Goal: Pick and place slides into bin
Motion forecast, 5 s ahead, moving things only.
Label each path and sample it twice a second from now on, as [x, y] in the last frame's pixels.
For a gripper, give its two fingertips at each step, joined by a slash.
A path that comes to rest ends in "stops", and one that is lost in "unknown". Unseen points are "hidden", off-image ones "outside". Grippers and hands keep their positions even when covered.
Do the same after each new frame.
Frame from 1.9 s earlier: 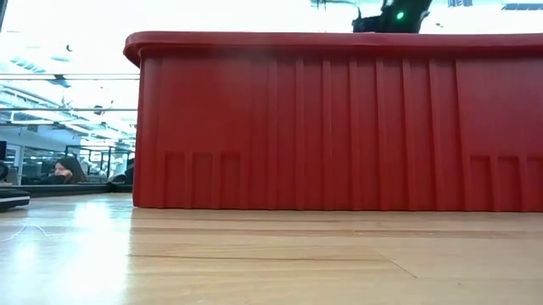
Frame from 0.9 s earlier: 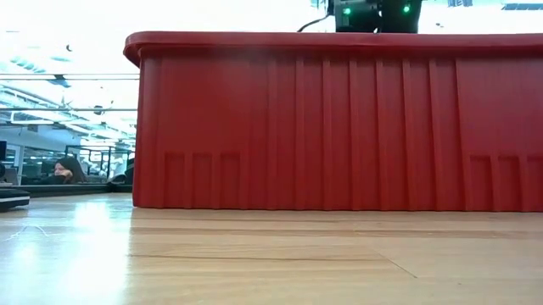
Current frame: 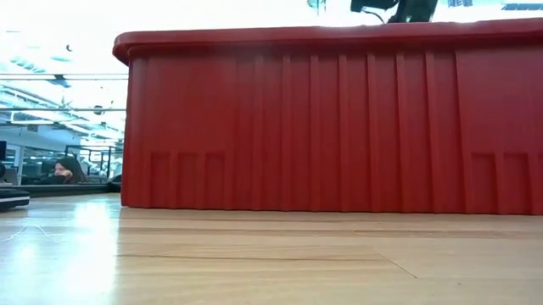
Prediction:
red plastic bin: [336, 119] [336, 119] [336, 119] [337, 119] [341, 119] [346, 120] stops
robot's right gripper: [386, 115]/[391, 117] [377, 80]/[379, 88] [371, 94]/[367, 106] [379, 117]/[376, 133] [377, 137]/[376, 141] [398, 144]/[397, 144] [393, 133]/[393, 133] [389, 132]/[388, 134] [394, 132]/[389, 136] [366, 69]/[364, 71] outside

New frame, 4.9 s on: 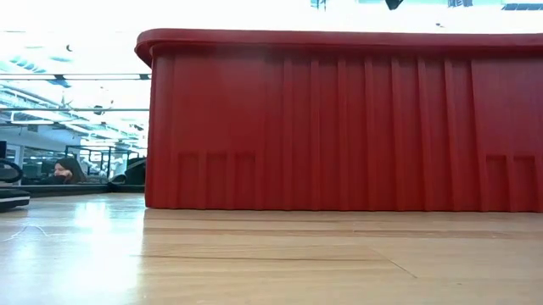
black slide sandal: [10, 199] [10, 199] [10, 199] [10, 199] [10, 199] [10, 199] [10, 199] [15, 175] [27, 117] hidden hidden

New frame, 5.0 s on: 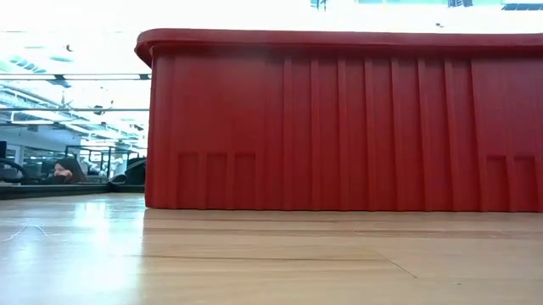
robot's left gripper: outside outside [314, 68]/[314, 68] [321, 117]/[321, 117] [322, 129]/[322, 129] [325, 128]/[326, 126] [327, 129]/[333, 115] [272, 114]/[273, 108] [280, 152]/[280, 152] [287, 156]/[287, 156] [264, 138]/[264, 138]
robot's right gripper: outside [346, 11]/[346, 11] outside outside outside outside outside [368, 4]/[368, 4] stops

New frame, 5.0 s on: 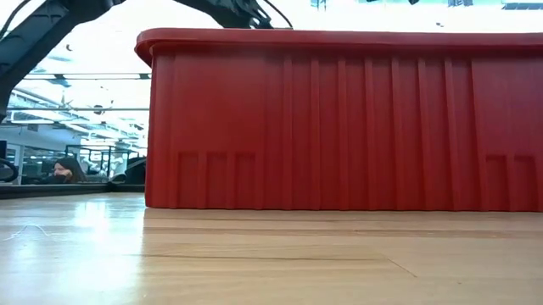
black slide sandal: hidden hidden hidden hidden hidden hidden hidden hidden hidden [28, 102] [55, 15]
robot's left gripper: [264, 138]/[264, 138] outside outside outside outside outside outside outside outside outside outside
robot's right gripper: [369, 4]/[369, 4] [370, 3]/[370, 3] outside outside outside outside outside stops

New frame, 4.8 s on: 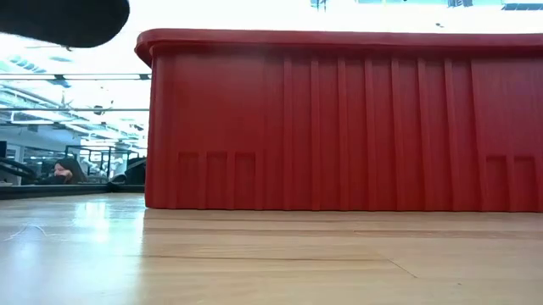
robot's left gripper: outside outside outside [254, 47]/[254, 47] [273, 113]/[273, 113] [274, 127]/[274, 127] [269, 150]/[269, 150] [281, 150]/[281, 149] [281, 147]/[284, 143] [279, 135]/[285, 124] [279, 41]/[281, 31]

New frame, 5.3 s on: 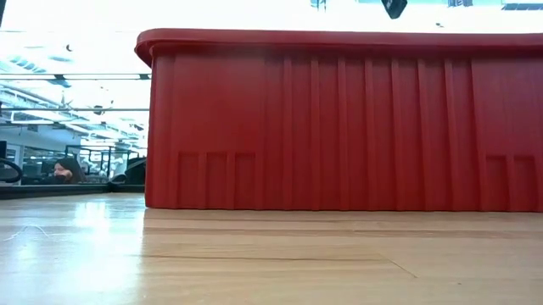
robot's left gripper: outside outside outside outside outside outside outside outside [135, 12]/[135, 12] [126, 28]/[126, 28] [123, 27]/[123, 27]
robot's right gripper: outside outside outside outside outside [439, 3]/[439, 3] outside [440, 9]/[440, 9] [440, 10]/[440, 10] [437, 19]/[437, 19] [437, 19]/[437, 19]

